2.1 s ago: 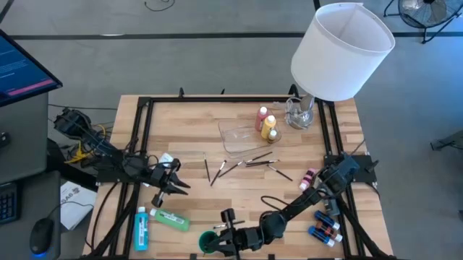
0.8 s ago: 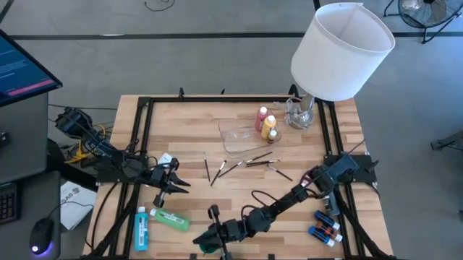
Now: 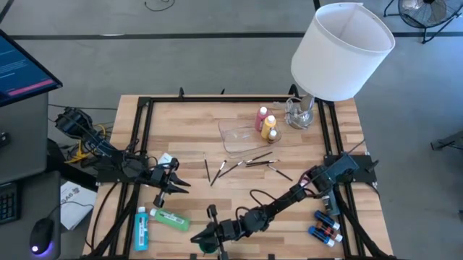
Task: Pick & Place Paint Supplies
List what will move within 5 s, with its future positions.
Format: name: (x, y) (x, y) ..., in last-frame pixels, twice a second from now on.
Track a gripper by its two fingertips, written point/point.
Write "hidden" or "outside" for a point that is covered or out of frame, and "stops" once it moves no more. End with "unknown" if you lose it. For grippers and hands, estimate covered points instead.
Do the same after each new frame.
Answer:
thin black paintbrush: (199, 241) (206, 243) (210, 244) stops
robot's left gripper: (189, 188)/(189, 189) (189, 188)/(189, 189) (189, 188)/(189, 188) (189, 188)/(189, 188) (189, 189)/(189, 189) (190, 189)/(190, 189) (196, 178)/(196, 178) (201, 166)/(201, 166) (202, 162)/(202, 162) (202, 160)/(202, 160) (202, 158)/(202, 158)
robot's right gripper: (190, 241)/(190, 240) (191, 243)/(190, 238) (192, 253)/(191, 248) (210, 241)/(210, 236) (217, 220)/(218, 216) (234, 203)/(234, 199) (227, 188)/(228, 185) (225, 173)/(225, 169) (225, 174)/(225, 170) (225, 177)/(226, 174) (226, 181)/(226, 177)

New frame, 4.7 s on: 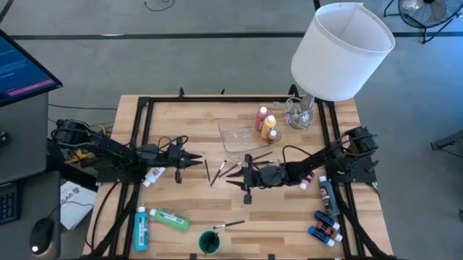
robot's left gripper: (202, 159)/(202, 159) (202, 158)/(202, 158) (205, 163)/(205, 163) (203, 156)/(203, 156) (188, 148)/(188, 148) (206, 153)/(206, 153) (192, 161)/(192, 162) (166, 162)/(170, 167) (161, 163)/(166, 170) (160, 165)/(166, 171) (162, 161)/(168, 168)
robot's right gripper: (226, 180)/(226, 176) (226, 181)/(226, 177) (224, 184)/(225, 180) (224, 190)/(224, 186) stops

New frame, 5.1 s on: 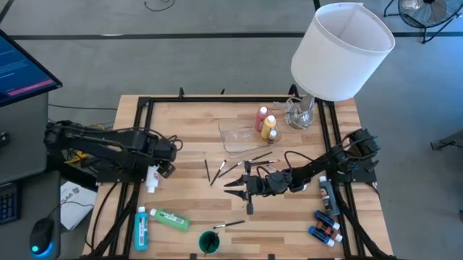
white paint bottle: (153, 174) (156, 176) (158, 179) (161, 182) (164, 189) (164, 191) (163, 190) (166, 187) (188, 181) (193, 179) (198, 183)
robot's left gripper: (157, 161)/(164, 168) (153, 163)/(160, 170) (149, 166)/(156, 174) (177, 167)/(181, 173) (169, 175)/(173, 182) (157, 187)/(163, 199) (157, 187)/(162, 197) (164, 186)/(166, 191) (188, 179)/(189, 185) (193, 177)/(193, 183) (196, 178)/(196, 184)

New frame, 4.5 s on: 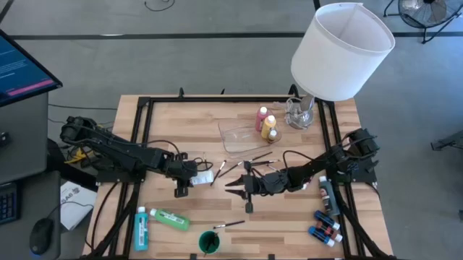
white paint bottle: (193, 179) (198, 183) (203, 186) (212, 189) (214, 189) (214, 189) (215, 187) (216, 183) (216, 187) (216, 190) (218, 191)
robot's left gripper: (193, 177)/(193, 183) (196, 178)/(196, 184) (202, 182)/(202, 189) (214, 187)/(212, 194) (213, 187)/(212, 193) (213, 187)/(212, 193) (213, 177)/(211, 187) (195, 154)/(194, 164) (193, 158)/(191, 167) (202, 168)/(199, 179) (222, 179)/(218, 193)
robot's right gripper: (225, 189)/(225, 185) (223, 185)/(223, 180) (221, 190)/(225, 174) (217, 194)/(221, 176) (217, 194)/(220, 180) (219, 191)/(222, 183) (220, 189)/(223, 180) (221, 189)/(224, 179) (223, 193)/(226, 182) (221, 194)/(224, 182) (224, 197)/(227, 185)

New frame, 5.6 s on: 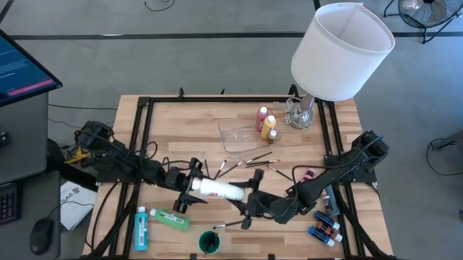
white paint bottle: (219, 189) (219, 189) (220, 188) (221, 168) (232, 148) (242, 128) (247, 120) (249, 119) stops
robot's left gripper: (213, 184)/(207, 199) (213, 185)/(208, 198) (213, 184)/(211, 193) (218, 163)/(219, 170) (230, 125)/(231, 130) (249, 120)/(250, 125) (249, 115)/(251, 118) (251, 113)/(253, 116) (251, 114)/(253, 118) (251, 114)/(254, 118) (248, 113)/(254, 121)
robot's right gripper: (225, 196)/(228, 183) (225, 196)/(228, 183) (225, 196)/(230, 180) (236, 197)/(247, 175) (244, 202)/(255, 180) (252, 208)/(258, 184) (274, 209)/(269, 184) stops

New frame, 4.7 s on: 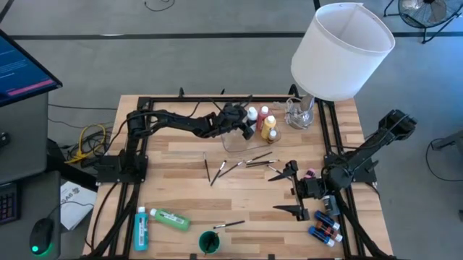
robot's left gripper: (248, 112)/(253, 118) (248, 114)/(254, 123) (243, 116)/(249, 125) (248, 141)/(251, 152) (246, 182)/(245, 196) (232, 216)/(228, 228) (211, 219)/(205, 230) (209, 177)/(204, 187) (204, 165)/(198, 176) (192, 160)/(186, 171) (197, 166)/(190, 176)
robot's right gripper: (273, 207)/(268, 182) (273, 207)/(268, 182) (273, 208)/(268, 182) (272, 206)/(267, 181) (266, 196)/(263, 172) (261, 185)/(261, 161) (259, 177)/(260, 155) (257, 174)/(259, 152) (254, 176)/(252, 153) (237, 173)/(237, 152) (220, 186)/(220, 164)

